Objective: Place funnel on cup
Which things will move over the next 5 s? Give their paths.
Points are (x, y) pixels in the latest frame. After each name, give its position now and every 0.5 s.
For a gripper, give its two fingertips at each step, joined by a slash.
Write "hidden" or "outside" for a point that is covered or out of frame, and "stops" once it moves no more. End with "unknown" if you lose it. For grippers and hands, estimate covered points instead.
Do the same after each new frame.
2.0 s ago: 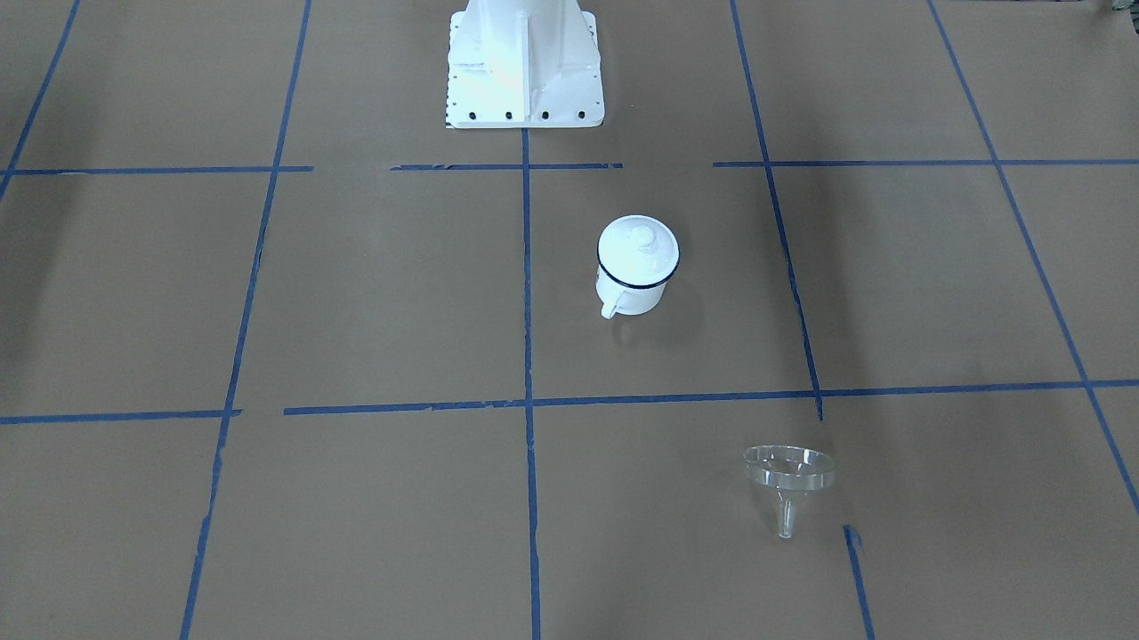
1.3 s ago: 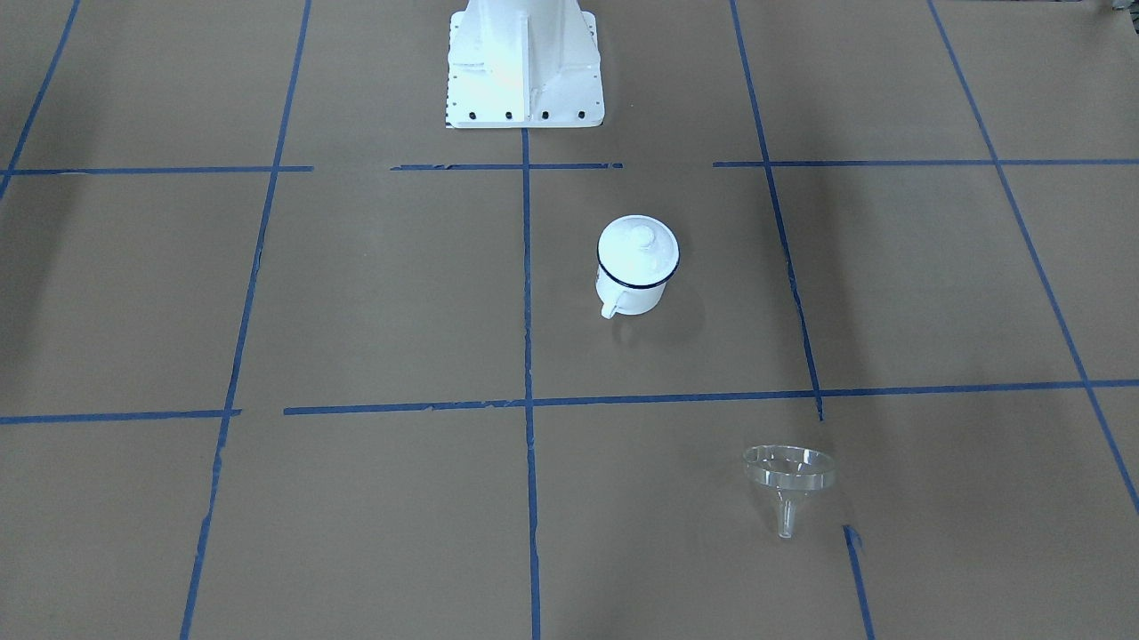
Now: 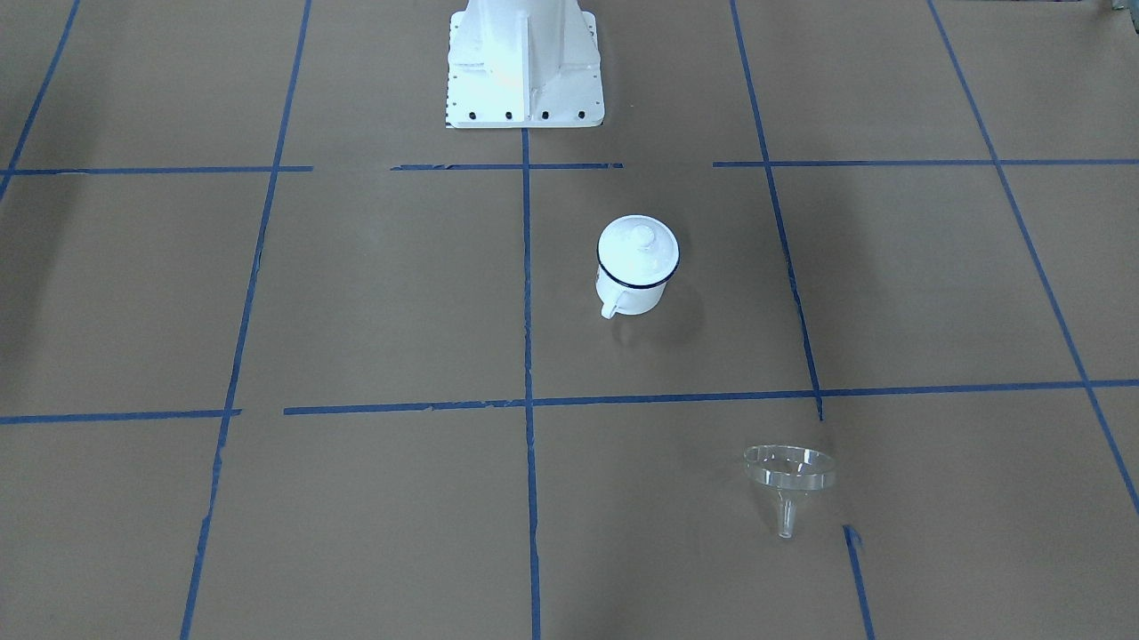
robot's left gripper: outside (1055, 241)/(974, 241) (885, 240)/(809, 242) (809, 225)/(734, 226) (734, 224)/(663, 225) (700, 234)/(633, 237) (683, 246)/(624, 248) (668, 240)/(621, 242) (663, 241)/(623, 243) (659, 241)/(623, 242) (652, 239)/(627, 240)

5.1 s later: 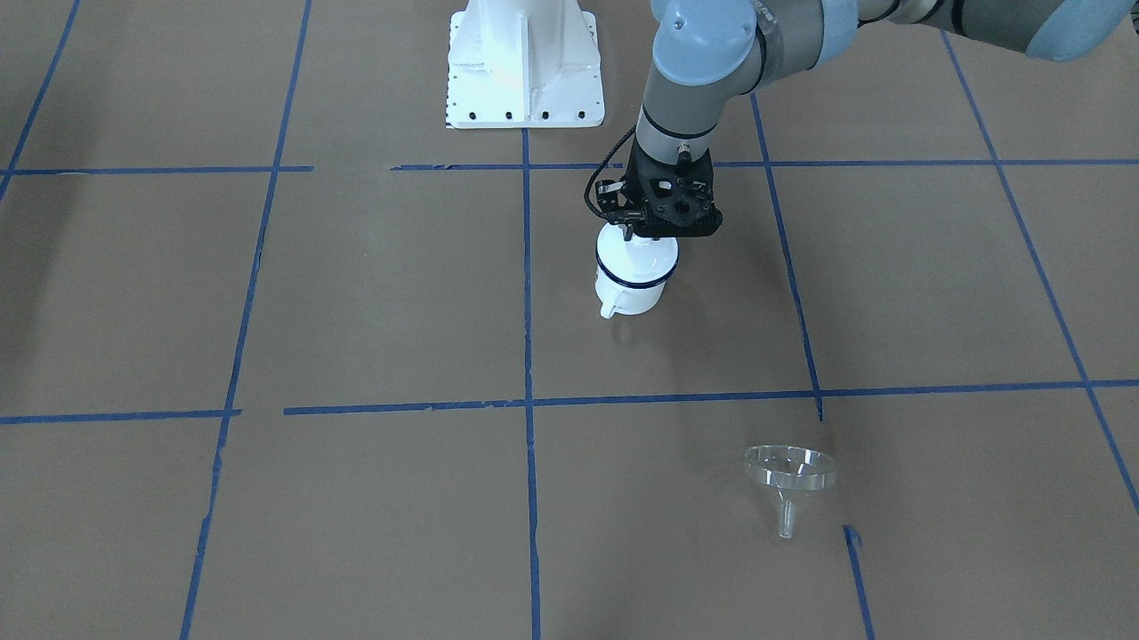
white round lid: (637, 245) (658, 233) (690, 233) (732, 244) (764, 263) (761, 299) (763, 304) (766, 310) stops
robot's left gripper: (652, 237)/(627, 238) (664, 218)/(638, 218) (721, 220)/(693, 221) (784, 212)/(755, 211) (779, 252)/(753, 252) (778, 292)/(754, 292) (791, 299)/(756, 298) (800, 290)/(738, 288) (778, 294)/(718, 303) (771, 357)/(730, 381) (805, 423)/(783, 455)

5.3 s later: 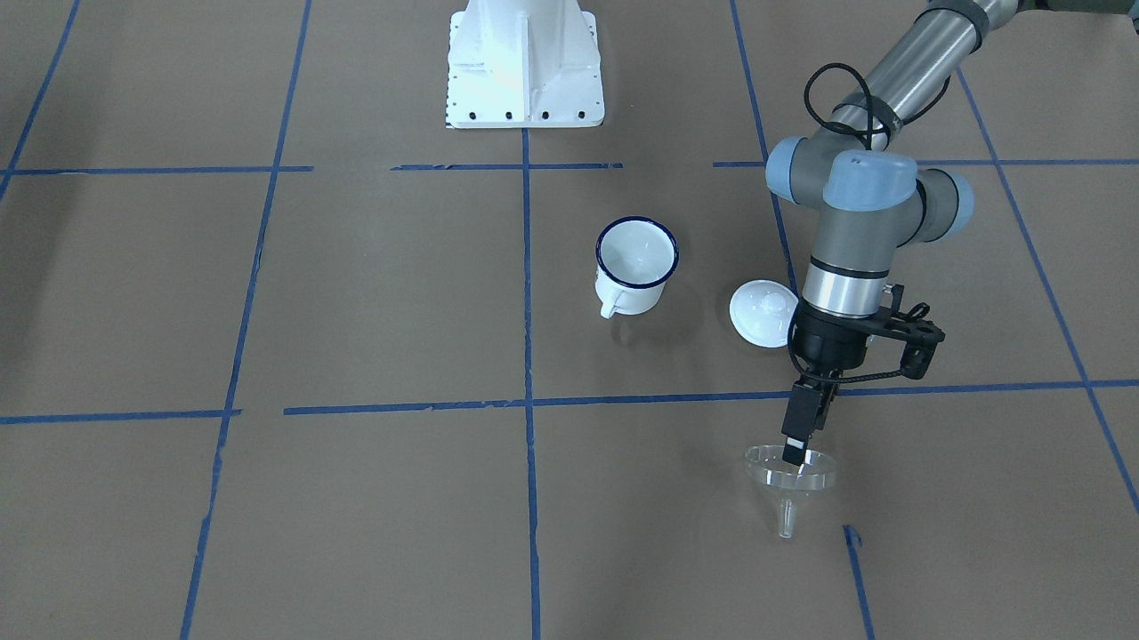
clear funnel: (788, 480) (788, 480) (794, 479) (800, 479) (795, 467) (782, 413) (765, 358) (732, 299) (699, 240) (670, 214) (647, 216)
robot's left gripper: (824, 442)/(806, 476) (820, 465)/(802, 499) (806, 477)/(793, 501) (792, 489)/(791, 491) (784, 486)/(783, 487) (758, 447)/(757, 448) (743, 349)/(741, 350) (729, 256)/(725, 257) (669, 217)/(665, 217) (618, 217)/(615, 217) (604, 215)/(601, 215)

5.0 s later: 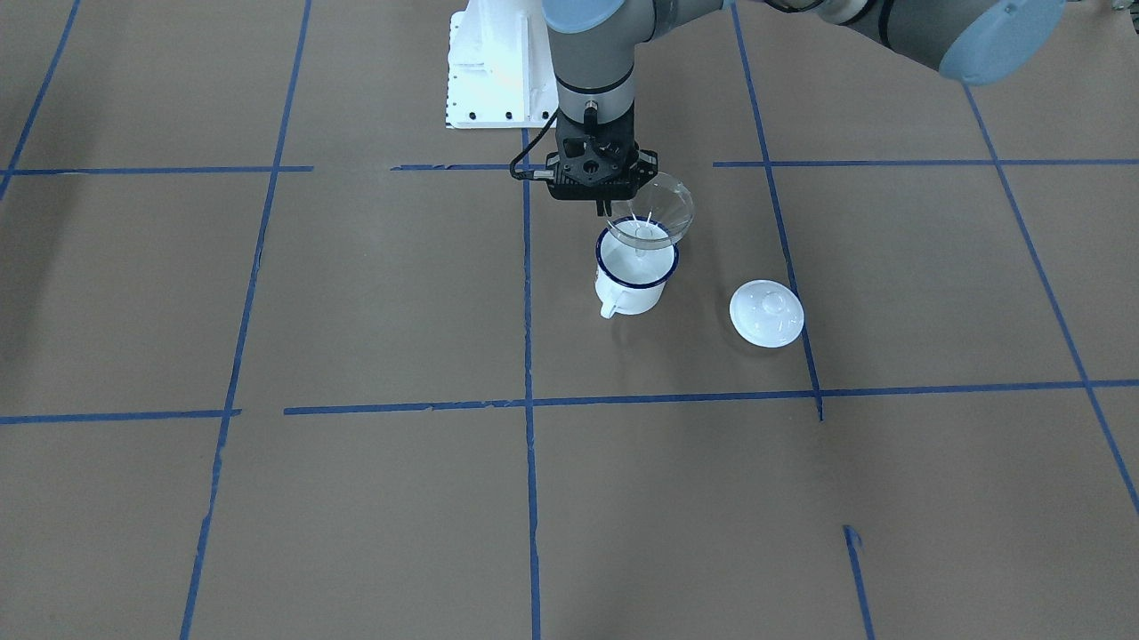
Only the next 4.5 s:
clear funnel: (648, 215) (645, 225) (642, 236) (639, 245) stops
robot's left gripper: (605, 215)/(602, 215) (599, 223)/(589, 222) (628, 218)/(567, 214) (715, 245)/(635, 239) (989, 294)/(902, 289) outside/(1109, 256) outside stops

